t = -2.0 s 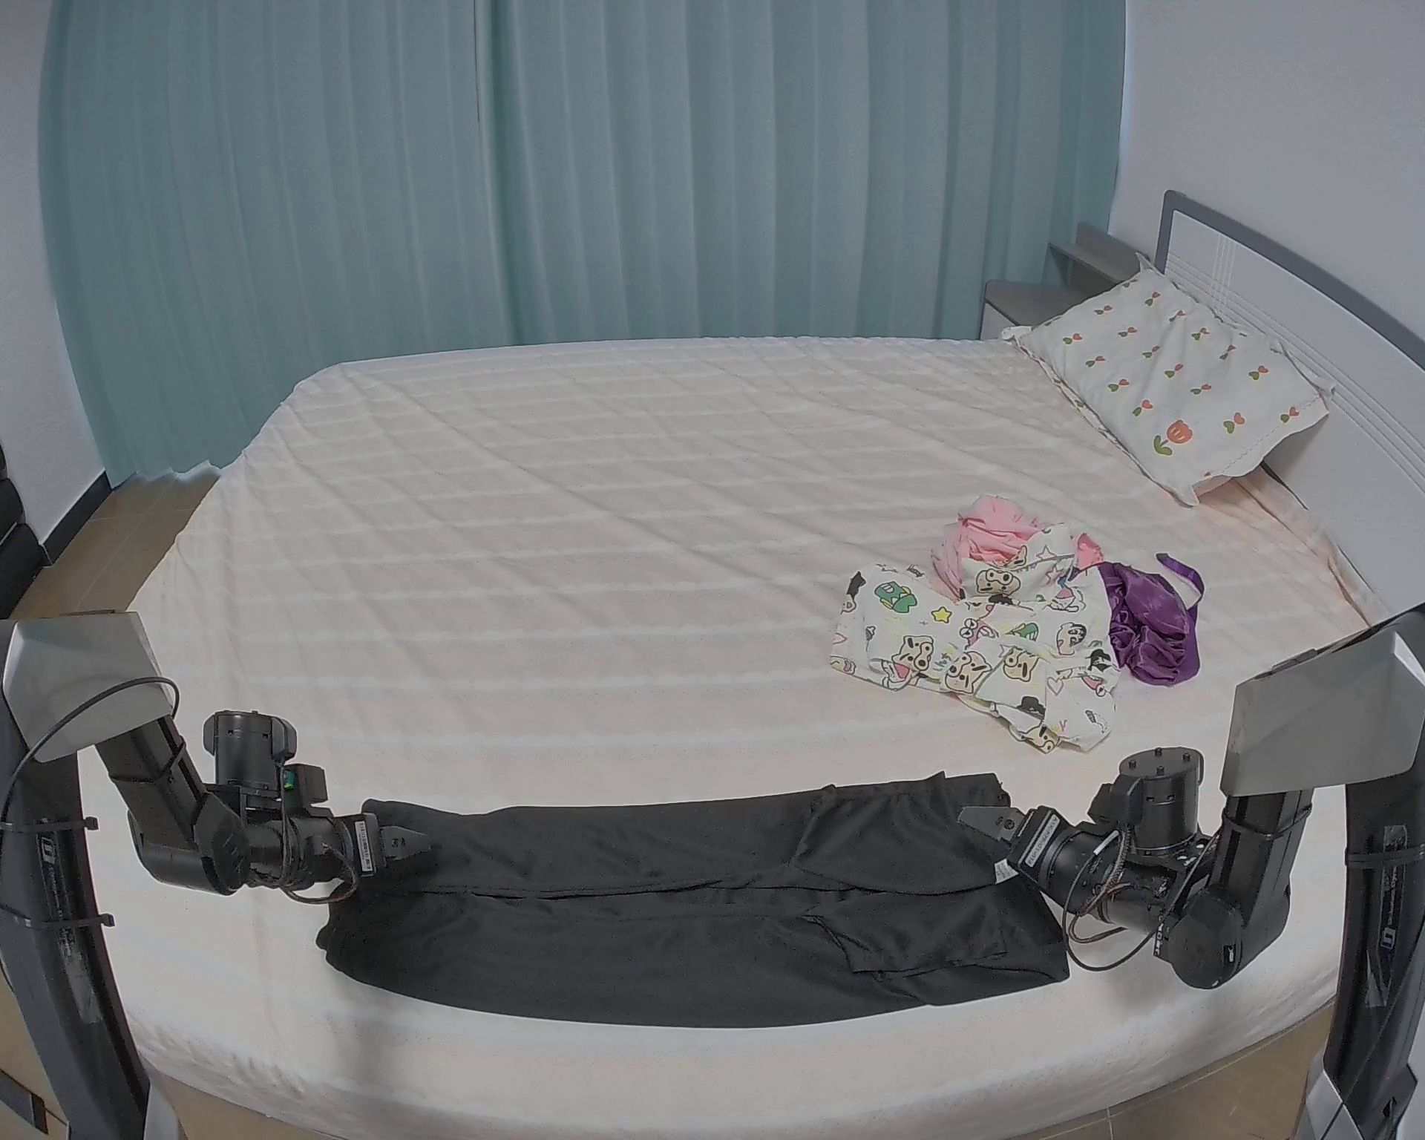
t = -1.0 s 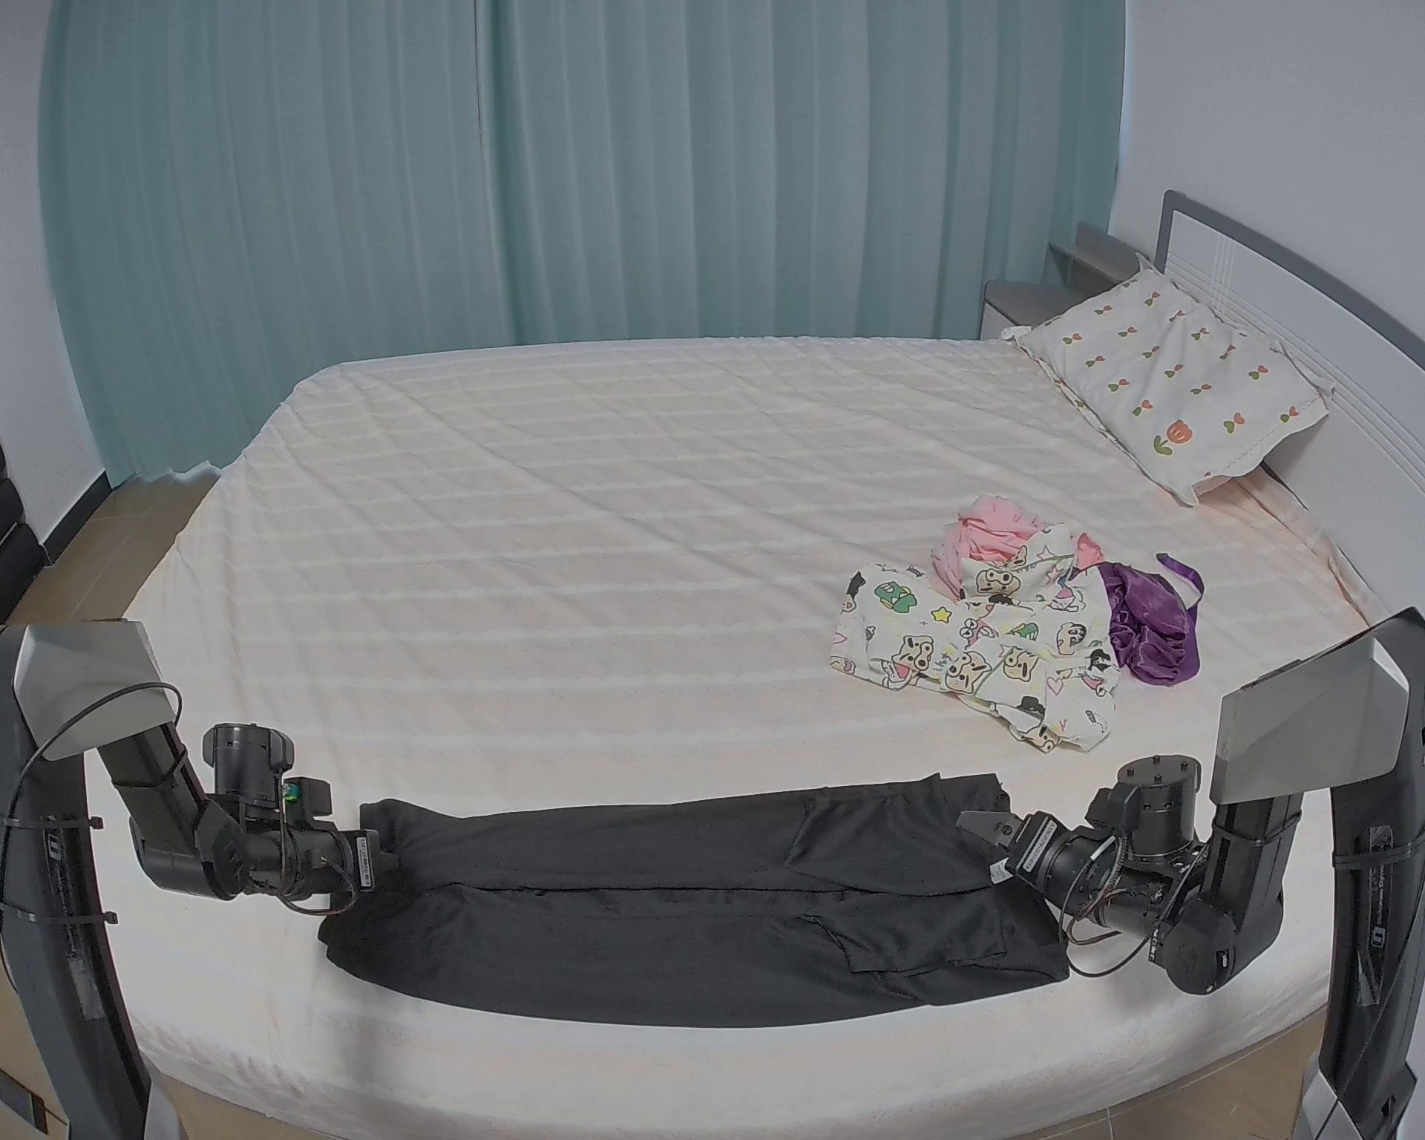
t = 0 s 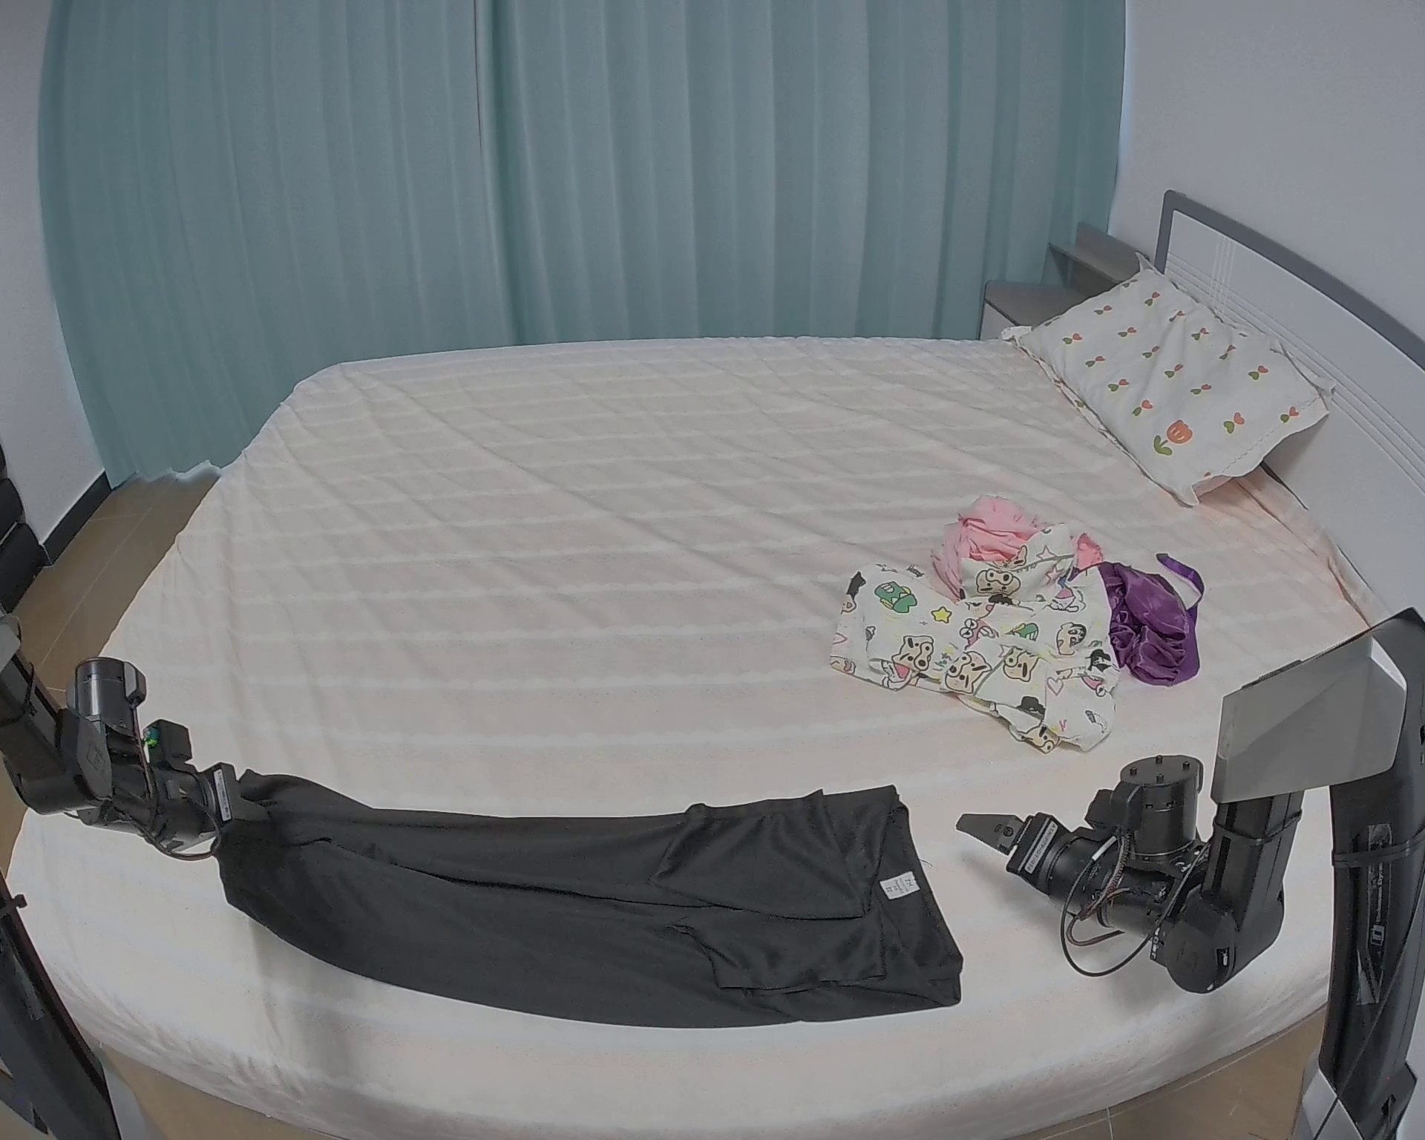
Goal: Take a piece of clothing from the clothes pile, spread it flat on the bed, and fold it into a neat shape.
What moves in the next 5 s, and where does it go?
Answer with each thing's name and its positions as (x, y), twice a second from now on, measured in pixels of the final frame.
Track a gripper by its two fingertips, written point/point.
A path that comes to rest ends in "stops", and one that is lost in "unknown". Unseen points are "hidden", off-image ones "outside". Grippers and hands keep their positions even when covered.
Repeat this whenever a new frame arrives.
black trousers: (615, 908) (609, 908) (583, 912) (541, 915) (498, 921) (484, 924) (485, 924) (490, 903) (506, 889) (581, 893) (674, 896)
robot's left gripper: (259, 819)/(265, 816) (268, 836)/(275, 833) (325, 834)/(333, 831) (402, 827)/(410, 824) (474, 831)/(483, 827) (541, 849)/(552, 845) (530, 881)/(630, 835) (480, 919)/(563, 855) (433, 944)/(498, 869) (433, 944)/(496, 868) (431, 913)/(486, 838)
robot's right gripper: (964, 819)/(1021, 864) (965, 818)/(1022, 863) (965, 818)/(1021, 863) (964, 819)/(1020, 864) (964, 821)/(1020, 866) (963, 821)/(1020, 866) (960, 823)/(1017, 868) (960, 827)/(1017, 871) (946, 852)/(1007, 891) (925, 857)/(992, 892) (808, 871)/(888, 881)

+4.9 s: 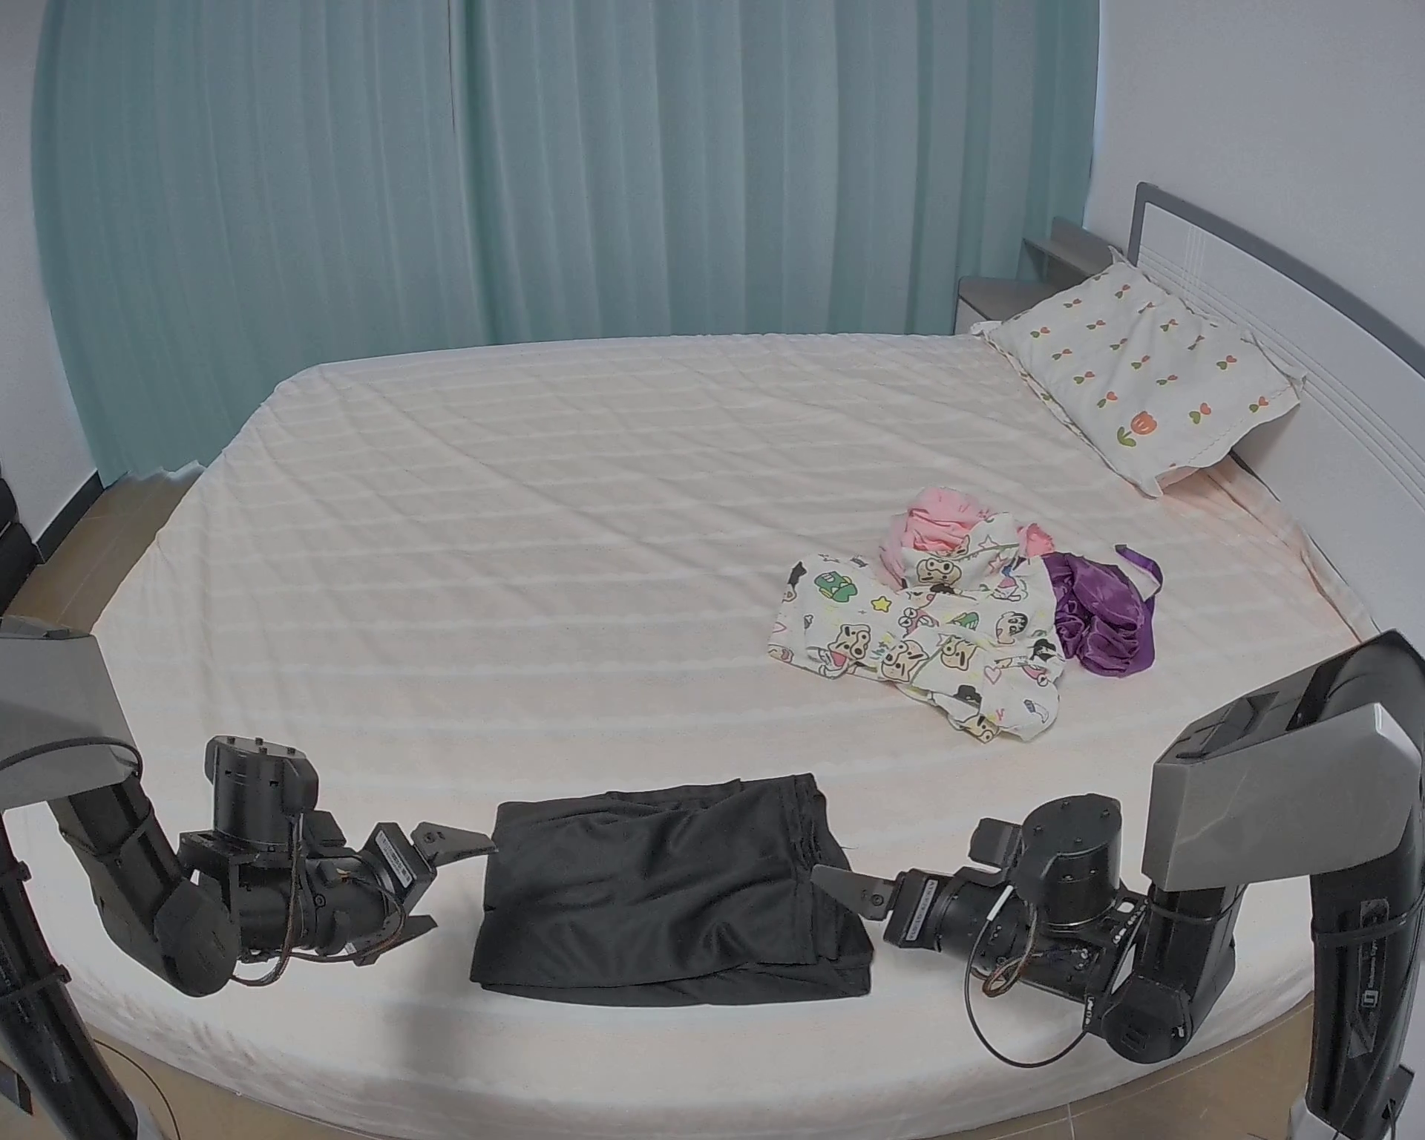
black trousers: (670, 895) (696, 902) (715, 906) stops
robot's right gripper: (823, 866)/(902, 880) (770, 926)/(853, 913) (789, 931)/(871, 920) (794, 950)/(872, 937) (860, 951)/(864, 950) (898, 969)/(902, 968) (878, 976)/(939, 956) (839, 833)/(918, 826) (793, 799)/(870, 804) (822, 807)/(842, 808) (848, 788)/(852, 789)

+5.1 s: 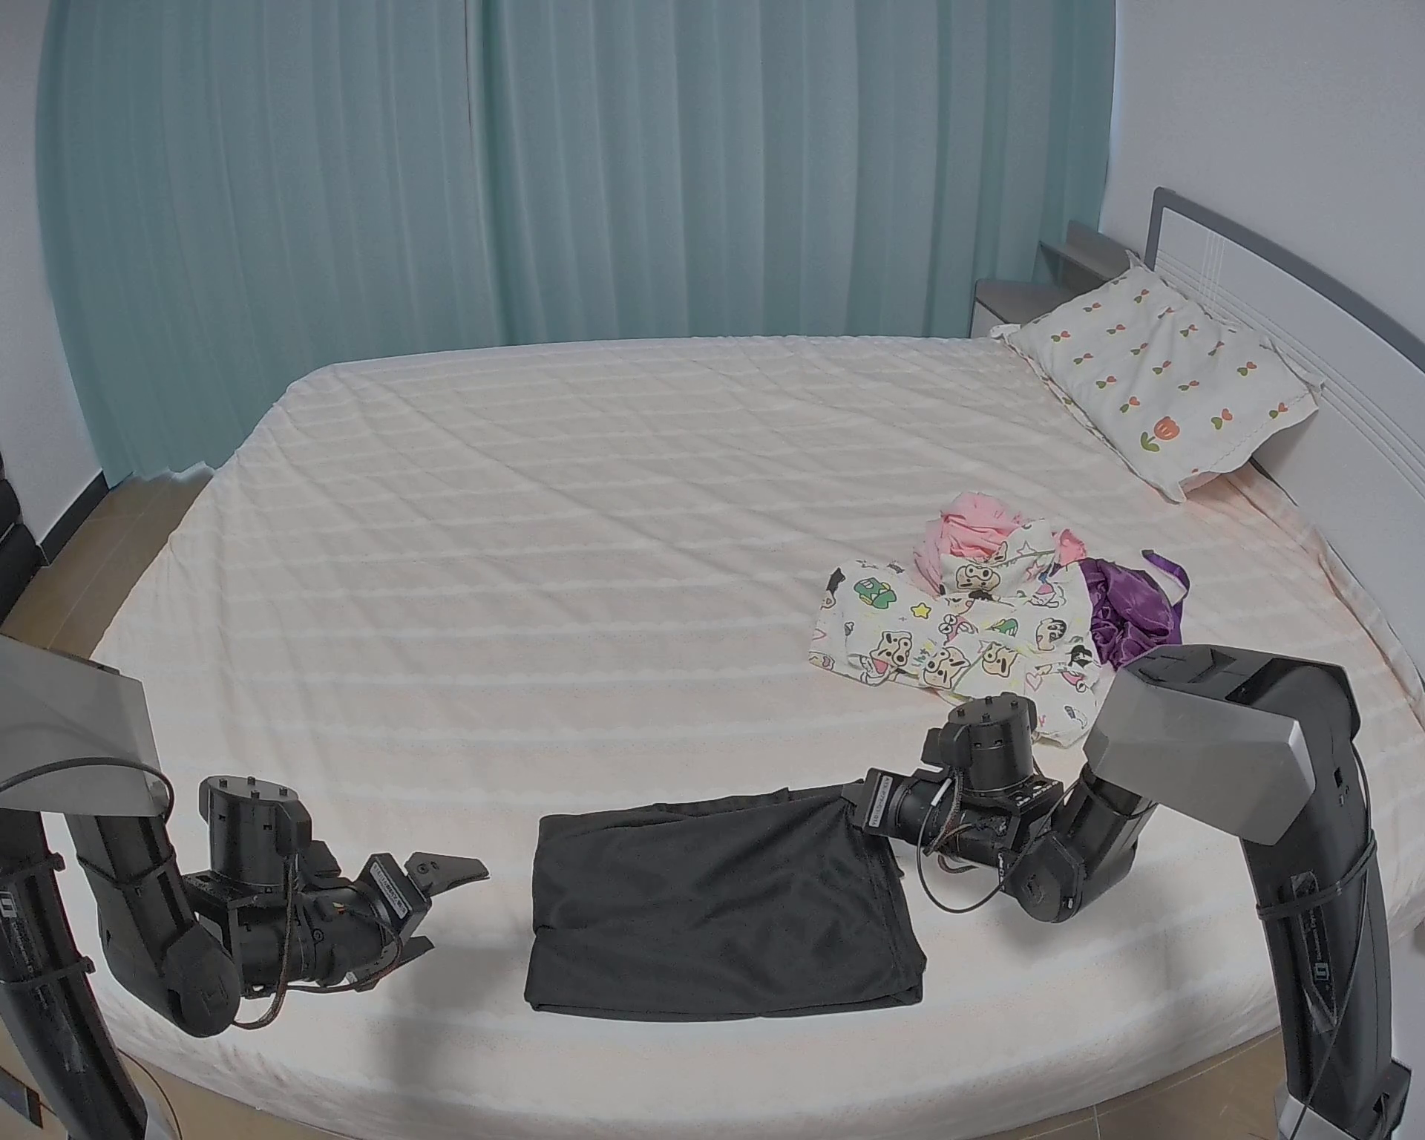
robot's right gripper: (850, 786)/(854, 787) (860, 788)/(864, 789) (865, 781)/(870, 782) (843, 785)/(921, 804) (807, 875)/(892, 871) (825, 879)/(913, 875) (777, 891)/(862, 886) (776, 902)/(815, 897) (807, 902)/(816, 902) (825, 905)/(834, 905) (834, 898)/(843, 899)

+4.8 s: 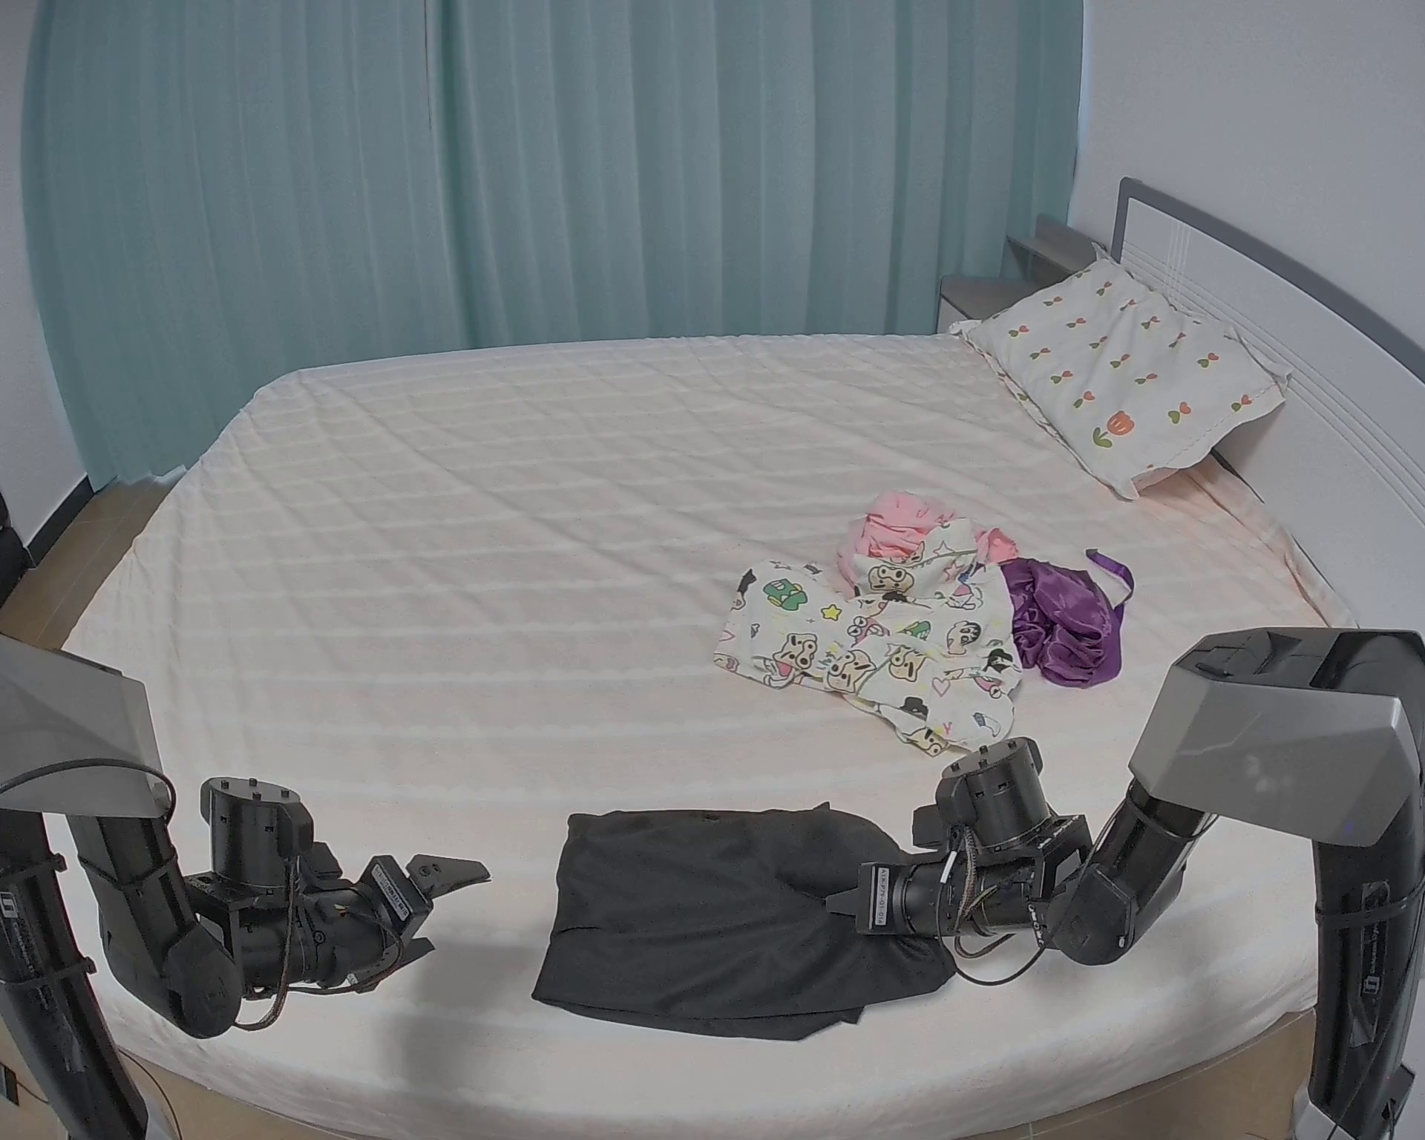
black trousers: (737, 920) (744, 922) (744, 922) (699, 933) (701, 940) (701, 940) (703, 936) (704, 921) (702, 888) (700, 851) (702, 828)
robot's left gripper: (429, 943)/(484, 872) (429, 944)/(484, 873) (430, 943)/(484, 873) (430, 944)/(484, 874) (438, 927)/(498, 860) (478, 871)/(542, 807) (487, 889)/(554, 828) stops
robot's right gripper: (833, 899)/(841, 899) (840, 898)/(849, 899) (841, 898)/(850, 899) (802, 893)/(886, 899) (833, 848)/(913, 861) (805, 839)/(872, 857) (849, 830)/(854, 832) (823, 826)/(899, 856) (825, 848)/(903, 868) (837, 875)/(877, 880) (872, 889)/(877, 890)

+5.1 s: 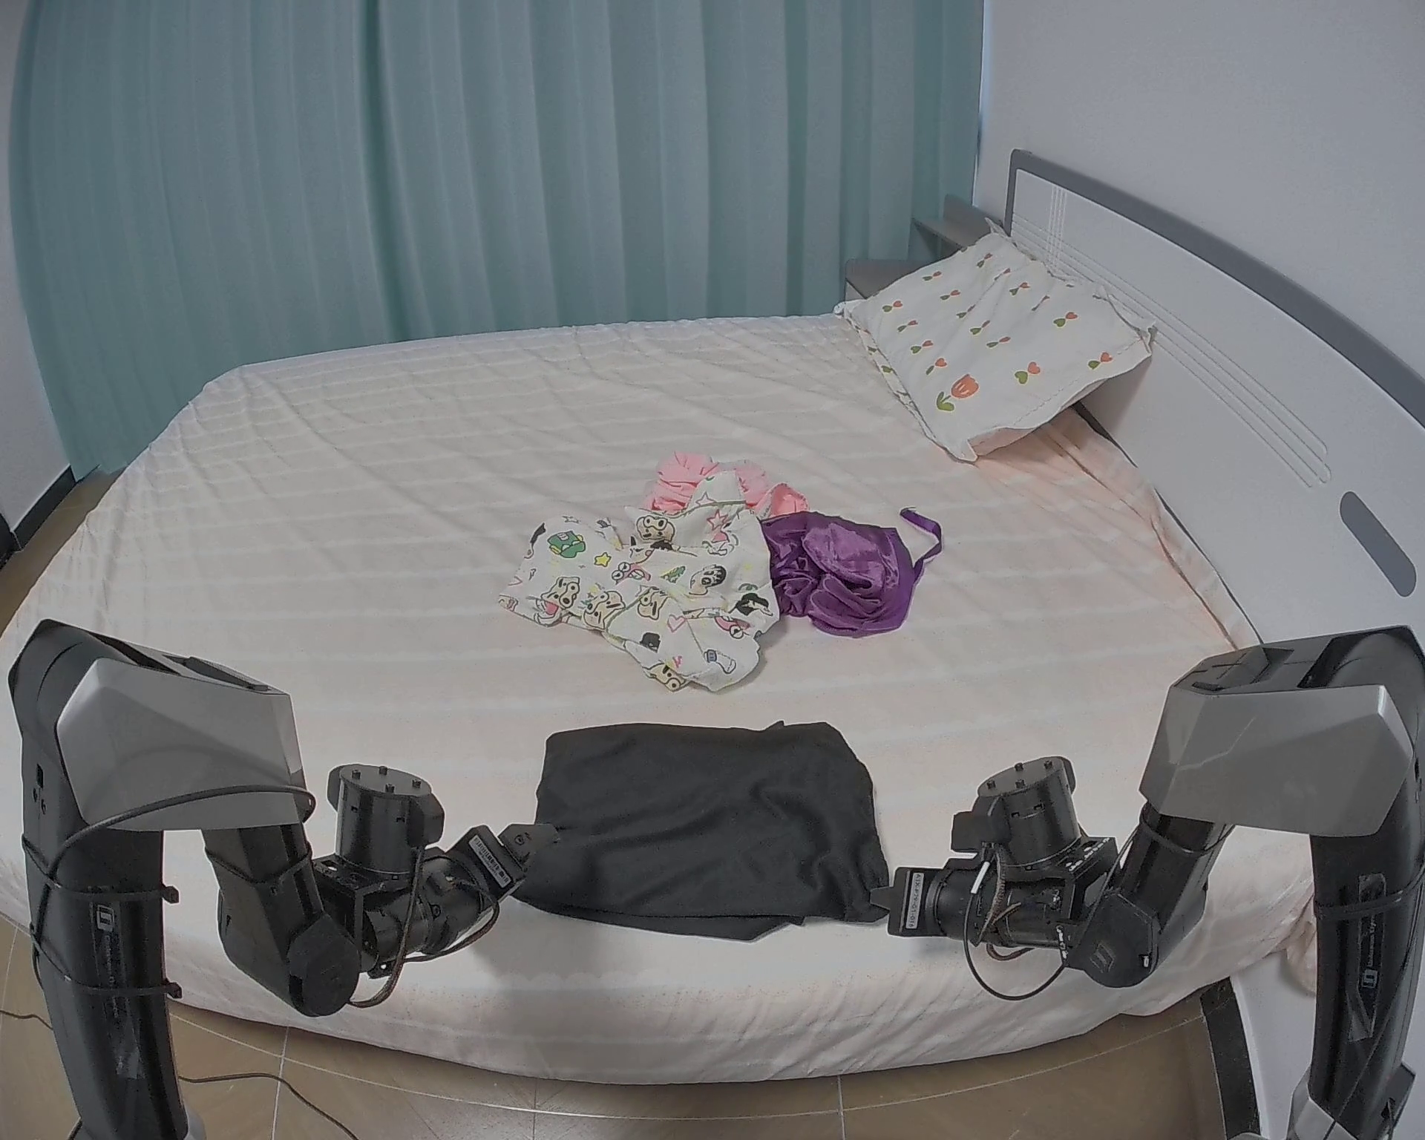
robot's left gripper: (484, 895)/(552, 834) (484, 895)/(552, 834) (483, 896)/(549, 834) (438, 846)/(502, 783) (318, 773)/(386, 722) (197, 877)/(266, 860) (96, 908)/(165, 923) (40, 909)/(119, 924) outside/(74, 915) (19, 947)/(107, 954) (85, 956)/(193, 1014)
robot's right gripper: (876, 891)/(881, 891) (898, 891)/(903, 891) (856, 883)/(947, 883) (929, 773)/(1022, 787) (1135, 724)/(1219, 736) (1290, 850)/(1355, 832) (1316, 942)/(1383, 910) (1348, 930)/(1414, 901) (1345, 940)/(1421, 907) (1334, 951)/(1411, 910) (1339, 958)/(1413, 908)

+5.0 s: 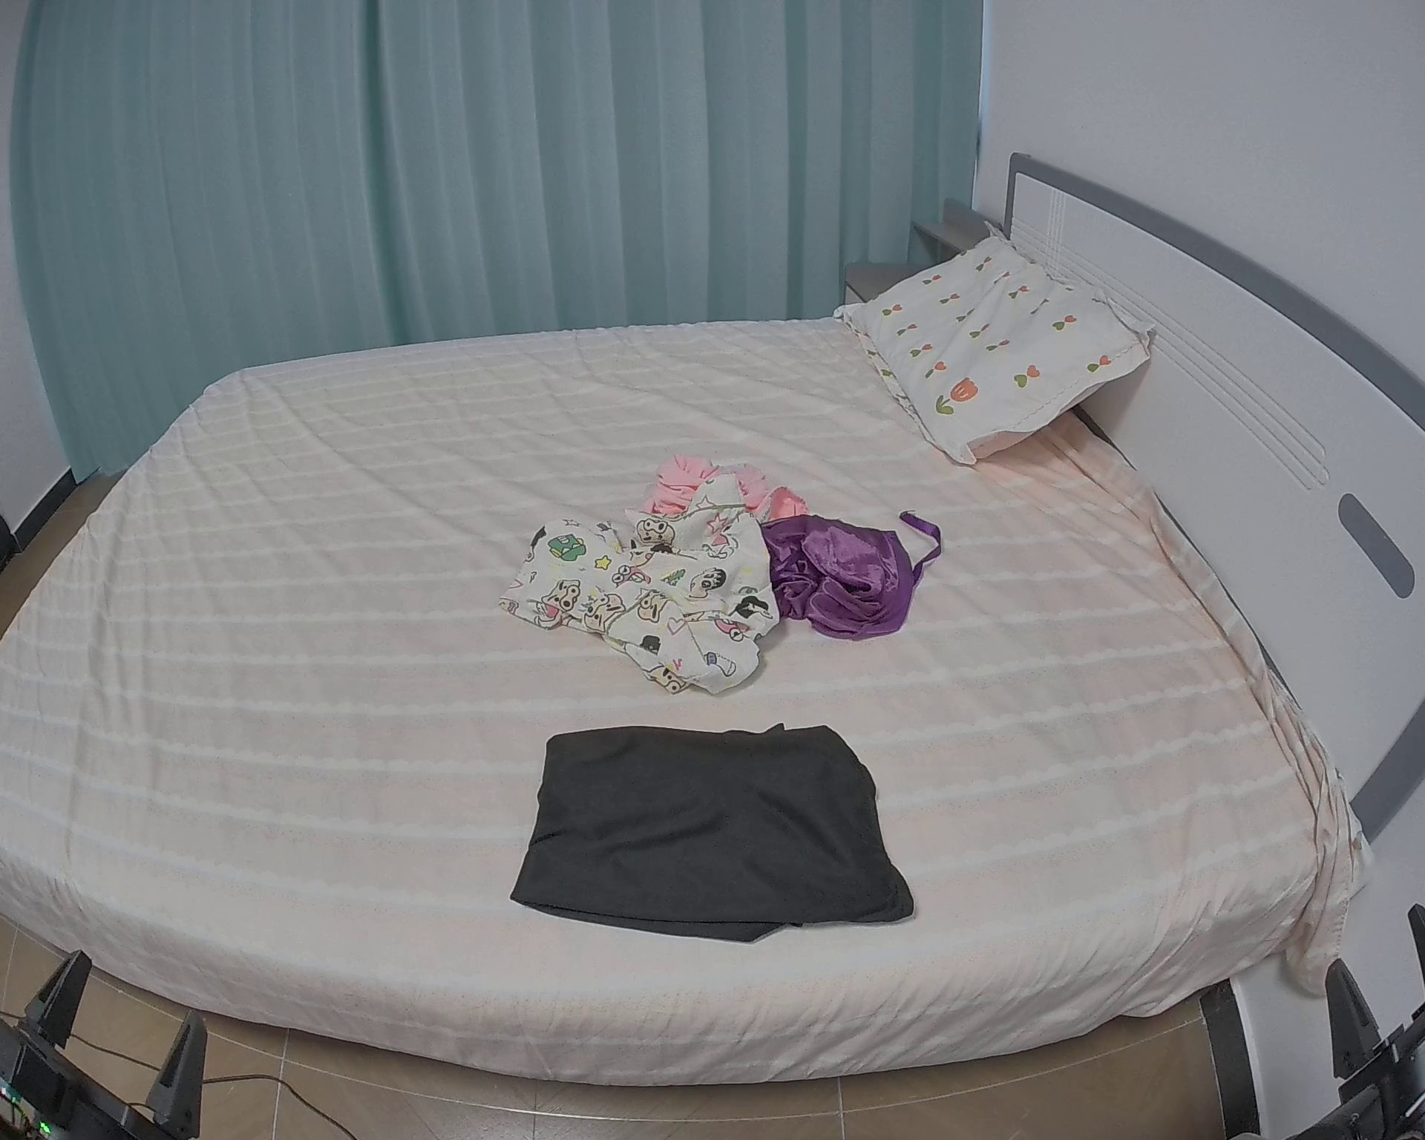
robot's left gripper: (85, 956)/(193, 1014) (84, 955)/(190, 1022) (69, 950)/(172, 1006) stops

